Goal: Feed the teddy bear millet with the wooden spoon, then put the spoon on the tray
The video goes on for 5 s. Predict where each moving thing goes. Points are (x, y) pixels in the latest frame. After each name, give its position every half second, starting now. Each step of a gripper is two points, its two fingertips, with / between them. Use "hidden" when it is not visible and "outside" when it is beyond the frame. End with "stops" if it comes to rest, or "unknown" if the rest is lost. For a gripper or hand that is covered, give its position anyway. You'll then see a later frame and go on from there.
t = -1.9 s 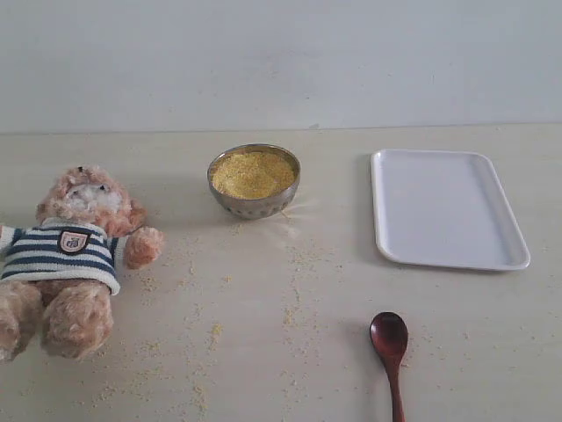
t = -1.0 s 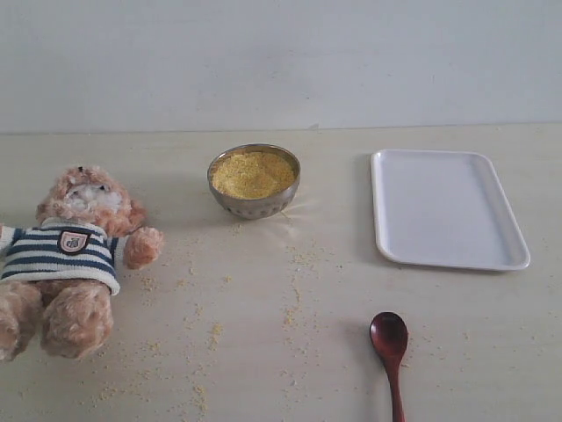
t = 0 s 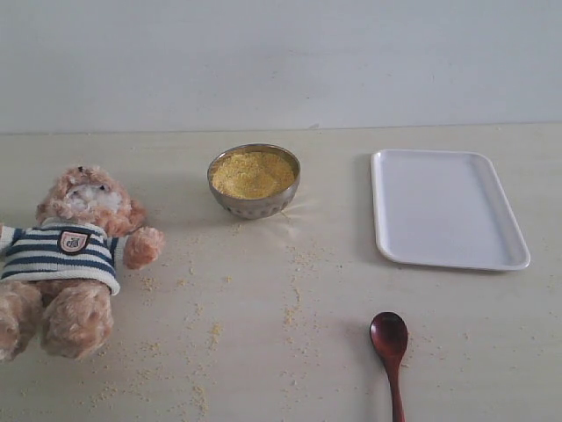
teddy bear in striped sweater: (70, 261) (70, 261) (70, 261) (59, 225) (48, 189) (39, 222) (46, 200) (45, 193) (46, 201) stops
robot's left gripper: outside outside/(42, 247) (37, 278)/(84, 246) (65, 256)/(84, 247) (45, 201)/(60, 185) (3, 239)/(25, 221) (17, 218)/(35, 199) (16, 213)/(34, 194) (21, 221)/(38, 202) (22, 225)/(39, 206) (25, 223)/(42, 204)
robot's right gripper: outside outside outside outside outside outside outside outside outside outside (422, 289)/(424, 288)

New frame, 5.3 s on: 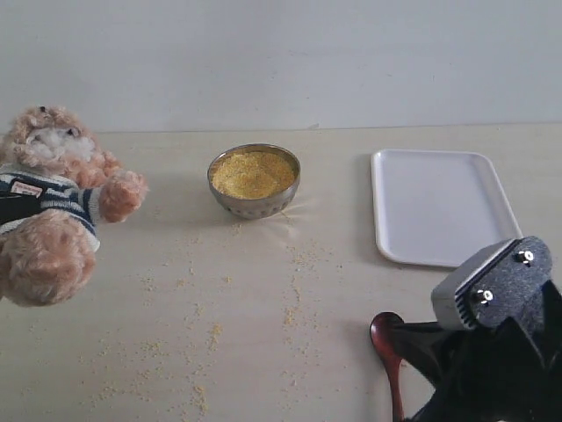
teddy bear in striped sweater: (48, 204) (48, 202) (48, 199) (49, 197) (49, 197) (49, 197) (50, 196) (50, 193) stops
dark red wooden spoon: (392, 366) (392, 366) (392, 366) (392, 366) (396, 365) (403, 365) (408, 365) stops
robot's left gripper: (26, 223)/(42, 204) (25, 221)/(42, 202) (24, 217)/(41, 199) (26, 215)/(42, 196) (26, 215)/(42, 197) (27, 215)/(43, 196) (27, 215)/(43, 196) (30, 211)/(45, 192) (33, 209)/(47, 190) (34, 208)/(48, 190) (38, 205)/(52, 187)
robot's right gripper: (394, 342)/(395, 341) (434, 413)/(451, 399) (388, 402)/(435, 366) (376, 419)/(422, 384) (385, 414)/(425, 387) (412, 404)/(453, 382) outside/(449, 403) outside outside/(506, 417) outside/(496, 407) outside

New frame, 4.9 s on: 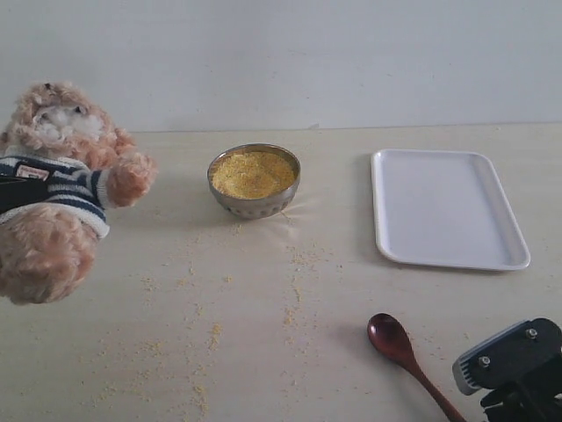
teddy bear in striped sweater: (53, 191) (54, 188) (54, 188) (54, 188) (54, 188) (54, 188) (54, 188) (54, 192) (54, 199) (54, 205) (52, 205)
dark red wooden spoon: (411, 365) (413, 364) (416, 363) (416, 363) (416, 363) (382, 329) (345, 217) (323, 142) (309, 118) (294, 94) (270, 107)
robot's left gripper: (37, 206)/(50, 188) (40, 204)/(53, 186) (41, 203)/(53, 185) (41, 203)/(53, 185) (41, 203)/(53, 185) (41, 203)/(53, 185) (41, 203)/(53, 185) (40, 204)/(53, 186) (41, 213)/(55, 197) (37, 216)/(52, 200) (31, 217)/(47, 201)
robot's right gripper: outside/(492, 420) outside outside outside outside (430, 411)/(444, 400) (378, 291)/(392, 279) (400, 220)/(412, 203) (368, 125)/(378, 109) (360, 99)/(361, 83) (314, 130)/(310, 116)

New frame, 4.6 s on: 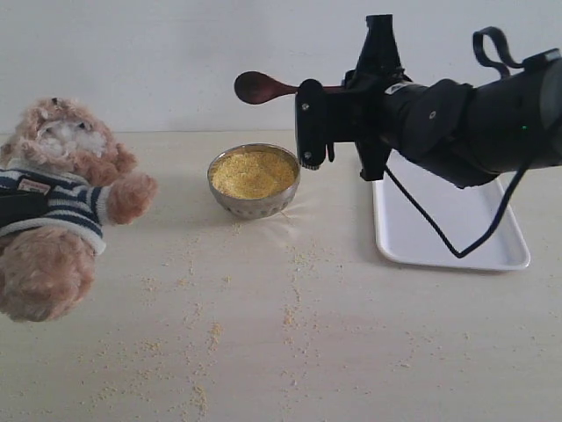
dark red wooden spoon: (292, 90) (265, 112) (262, 126) (275, 135) (273, 148) (267, 162) (265, 169) (262, 167) (265, 162) stops
robot's right gripper: (346, 101)/(346, 86) (316, 126)/(313, 112) (322, 127)/(320, 113) (331, 138)/(329, 125) (320, 140)/(318, 126) (319, 160)/(317, 147) (318, 167)/(315, 155) (314, 170)/(311, 158) (316, 162)/(313, 150) (317, 170)/(314, 157) (314, 160)/(313, 147)

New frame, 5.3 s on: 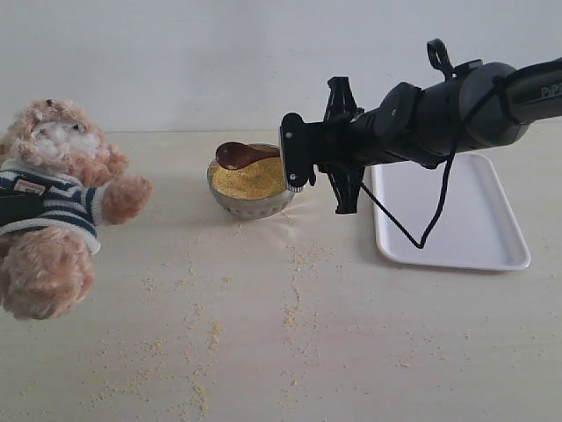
teddy bear in striped sweater: (50, 207) (50, 207) (50, 207) (52, 209) (62, 216) (90, 237) (105, 268) (110, 268) (109, 264) (109, 260) (109, 258)
dark red wooden spoon: (264, 154) (265, 167) (256, 175) (260, 171) (279, 166) (294, 180) (296, 136) (206, 160) (201, 155) (195, 149) (193, 164)
robot's left gripper: (28, 218)/(45, 202) (28, 218)/(45, 202) (28, 218)/(45, 202) (28, 218)/(45, 202) (31, 228)/(48, 212) (84, 230)/(101, 217) (114, 271)/(127, 253) (131, 273)/(139, 253) (128, 273)/(137, 254) (129, 258)/(137, 240) (130, 258)/(137, 239)
robot's right gripper: (315, 162)/(314, 149) (317, 174)/(315, 162) (311, 179)/(309, 166) (307, 188)/(308, 175) (324, 203)/(327, 191) (343, 205)/(347, 194) (335, 164)/(343, 156) (257, 185)/(262, 171) (241, 189)/(246, 174) (255, 167)/(260, 152) (256, 172)/(256, 154)

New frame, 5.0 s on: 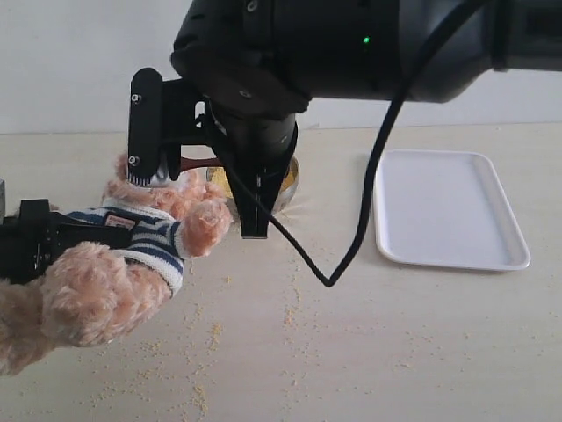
teddy bear in striped sweater: (109, 258) (109, 258) (109, 254) (109, 249) (109, 244) (105, 249) (105, 250) (105, 250) (105, 250) (101, 249) (95, 248)
dark red wooden spoon: (193, 164) (195, 153) (229, 134) (272, 112) (314, 91) (297, 133) (288, 169) (281, 175) (273, 182) (272, 176) (276, 162)
robot's left gripper: (130, 258)/(137, 239) (130, 257)/(138, 238) (131, 257)/(138, 238) (130, 252)/(137, 232) (130, 249)/(136, 229) (125, 257)/(133, 235) (124, 260)/(132, 236) (124, 260)/(132, 236) (124, 260)/(132, 236) (112, 258)/(120, 233) (110, 259)/(118, 235)
robot's right gripper: (256, 172)/(256, 154) (235, 152)/(234, 133) (252, 174)/(250, 156) (263, 107)/(264, 85) (372, 123)/(379, 108) (346, 145)/(349, 132) (337, 150)/(334, 137) (319, 166)/(316, 153) (316, 184)/(314, 171) (322, 190)/(323, 177) (319, 176)/(321, 163)

